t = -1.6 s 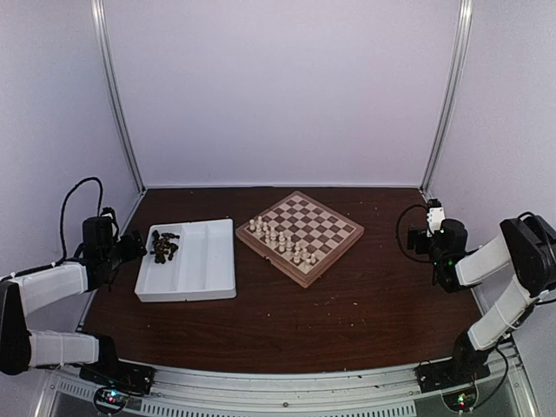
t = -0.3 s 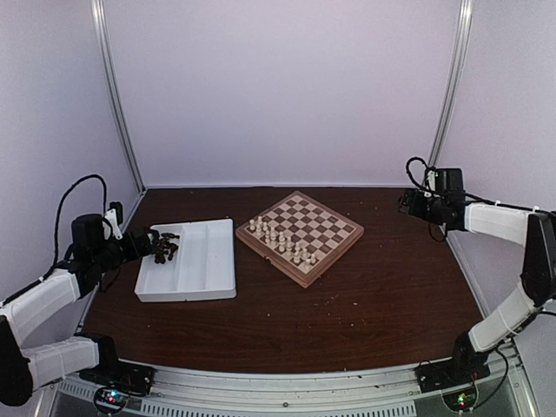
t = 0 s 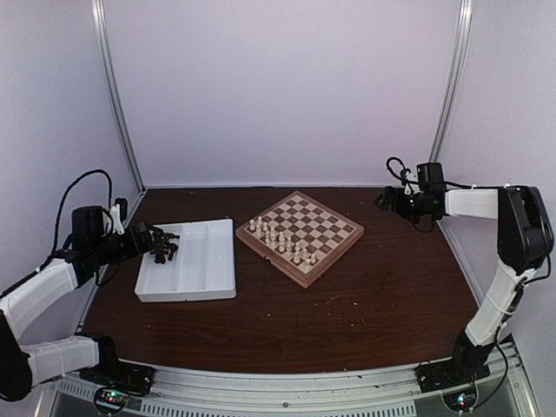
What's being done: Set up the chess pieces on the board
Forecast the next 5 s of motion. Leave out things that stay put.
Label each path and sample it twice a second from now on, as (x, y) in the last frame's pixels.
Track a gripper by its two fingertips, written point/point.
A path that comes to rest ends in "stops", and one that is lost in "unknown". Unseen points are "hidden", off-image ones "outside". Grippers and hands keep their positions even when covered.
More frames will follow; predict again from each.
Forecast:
wooden chessboard: (300, 237) (300, 237) (300, 237) (300, 237) (300, 237) (299, 238) (298, 238) (299, 242) (302, 255) (303, 263) (305, 271)
robot's left gripper: (141, 241)/(162, 232) (152, 247)/(171, 237) (191, 214)/(210, 207) (233, 198)/(241, 196) (245, 209)/(250, 207) (249, 217)/(255, 214) (254, 219)/(259, 217) (255, 222)/(259, 221) (254, 238)/(258, 236) (255, 252)/(259, 250) (231, 209)/(239, 208)
robot's right gripper: (375, 202)/(397, 211) (354, 205)/(375, 214) (347, 211)/(367, 219) (346, 215)/(367, 224) (345, 216)/(365, 225) (343, 216)/(363, 226) (341, 219)/(360, 230) (342, 223)/(361, 234) (348, 237)/(366, 247) (355, 250)/(375, 259) (366, 233)/(389, 240)

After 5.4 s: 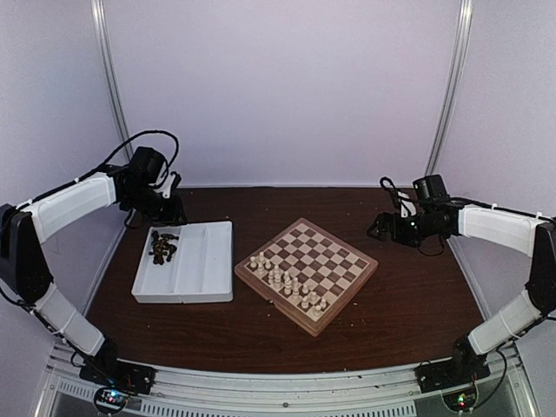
dark chess piece: (160, 245) (160, 245) (160, 245) (160, 245) (164, 244) (186, 236) (243, 220) (284, 221) (293, 231) stops
robot's left gripper: (177, 223)/(187, 222) (158, 226)/(171, 226) (158, 236)/(170, 236) (160, 241)/(169, 241) (159, 237)/(164, 237) (183, 228)/(187, 228) (246, 211)/(250, 212) (287, 211)/(290, 212) (296, 220)/(300, 221) (297, 227)/(303, 229) (285, 211)/(299, 217)
robot's right gripper: (367, 233)/(391, 238) (362, 227)/(386, 232) (362, 230)/(387, 234) (362, 230)/(387, 234) (360, 231)/(385, 235) (341, 235)/(366, 232) (341, 223)/(367, 218) (352, 218)/(379, 213) (351, 219)/(378, 213) (348, 222)/(375, 217) (341, 228)/(366, 223)

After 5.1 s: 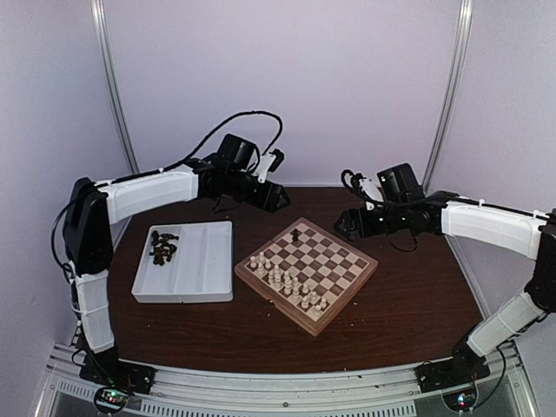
dark chess piece: (295, 235) (295, 235) (295, 235) (295, 235) (299, 235) (324, 236) (348, 243) (345, 247) stops
robot's left gripper: (274, 198)/(290, 204) (206, 223)/(226, 228) (176, 241)/(198, 243) (172, 243)/(193, 245) (170, 241)/(191, 243) (169, 241)/(190, 243) (170, 239)/(191, 240) (170, 240)/(191, 241) (170, 240)/(191, 241) (168, 240)/(189, 240) (158, 253)/(172, 252)
robot's right gripper: (335, 228)/(359, 223) (305, 229)/(327, 222) (292, 227)/(309, 222) (291, 230)/(303, 227) (294, 233)/(299, 231) (326, 228)/(331, 226) (349, 237)/(354, 236) (343, 244)/(348, 243) (341, 246)/(347, 245) (339, 245)/(352, 241) (339, 223)/(353, 220)

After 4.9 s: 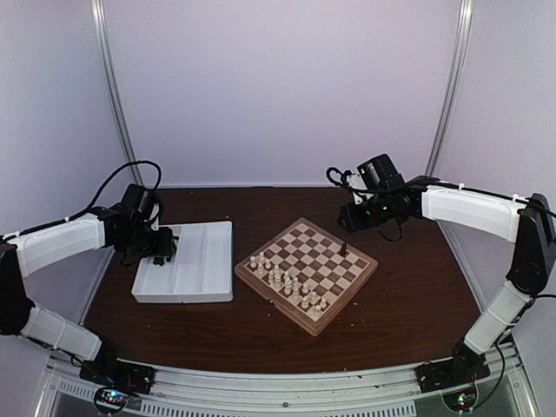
dark chess piece: hidden hidden (162, 254) (162, 254) (162, 253) (165, 248) (180, 251) (195, 258) stops
robot's left gripper: (159, 248)/(174, 247) (162, 251)/(172, 250) (166, 252)/(174, 252) (166, 253)/(174, 254) (166, 254)/(171, 255) (162, 249)/(168, 249) (178, 228)/(182, 226) (176, 243)/(185, 240) (191, 259)/(201, 258) (186, 258)/(195, 258) (196, 260)/(204, 260)
robot's right gripper: (340, 222)/(354, 219) (339, 223)/(353, 220) (338, 222)/(351, 220) (336, 222)/(349, 220) (333, 222)/(346, 221) (329, 223)/(342, 222) (301, 226)/(313, 225) (295, 230)/(307, 229) stops

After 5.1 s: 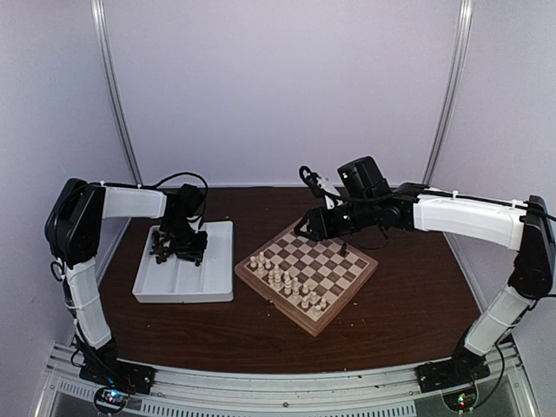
dark chess piece: (198, 259) (191, 260) (198, 232) (203, 220) (200, 217) (198, 219) (197, 220) (196, 221) (225, 220) (269, 217) (324, 238)
robot's left gripper: (196, 260)/(203, 260) (191, 260)/(195, 261) (198, 231)/(201, 230) (203, 217)/(204, 213) (200, 214)/(201, 210) (200, 217)/(201, 212) (200, 218)/(202, 213) (200, 223)/(202, 216) (169, 220)/(176, 200) (172, 214)/(182, 205) (189, 219)/(200, 216)
robot's right gripper: (295, 232)/(307, 230) (294, 231)/(306, 229) (276, 230)/(288, 227) (223, 237)/(235, 231) (203, 232)/(215, 225) (196, 220)/(207, 215) (198, 222)/(204, 219) (201, 224)/(204, 222) (206, 234)/(209, 232) (255, 214)/(258, 213) (336, 242)/(339, 241)

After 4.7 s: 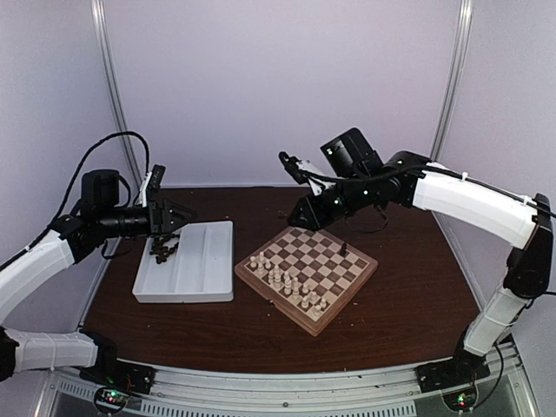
dark chess piece: (284, 216) (345, 249) (347, 258) (349, 267) (350, 275) (351, 275) (351, 275) (351, 275) (351, 275) (345, 258) (334, 234)
robot's right gripper: (290, 222)/(293, 221) (350, 252)/(353, 250) (356, 272)/(359, 270) (354, 277)/(358, 273) (346, 274)/(359, 263) (349, 268)/(363, 260) (347, 269)/(358, 263) (349, 272)/(357, 268) (351, 271)/(355, 269) (348, 258)/(351, 256) (335, 224)/(339, 222)

